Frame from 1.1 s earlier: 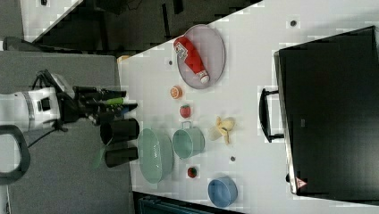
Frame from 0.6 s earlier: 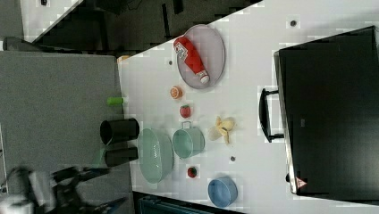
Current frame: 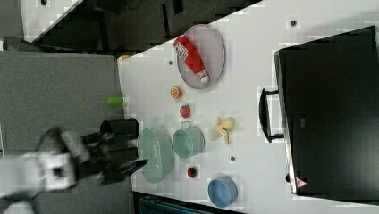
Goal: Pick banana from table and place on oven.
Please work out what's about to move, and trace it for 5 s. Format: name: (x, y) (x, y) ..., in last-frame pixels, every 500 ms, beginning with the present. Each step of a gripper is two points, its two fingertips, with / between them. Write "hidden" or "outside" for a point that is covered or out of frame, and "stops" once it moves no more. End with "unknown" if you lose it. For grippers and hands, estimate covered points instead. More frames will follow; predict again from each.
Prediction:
peeled toy banana: (223, 129) (223, 129) (223, 129) (223, 129) (223, 128) (223, 128) (197, 126) (168, 125) (139, 124) (204, 121) (290, 128)
black robot gripper: (127, 137)/(148, 161) (156, 130)/(174, 151) (184, 123)/(201, 142) (210, 117)/(224, 134) (213, 121)/(222, 133) (215, 125)/(221, 133) (189, 124)/(195, 133) (160, 123)/(166, 133) (130, 121)/(137, 132) (193, 119)/(201, 130) (277, 127)/(285, 139)

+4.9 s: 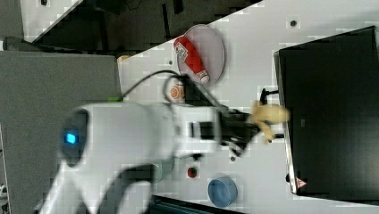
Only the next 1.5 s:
peeled toy banana: (268, 118) (330, 145) (338, 146) (345, 147)
black robot gripper: (255, 116)/(262, 127) (300, 139)/(312, 154) (262, 122)/(284, 142) (229, 108)/(258, 131)

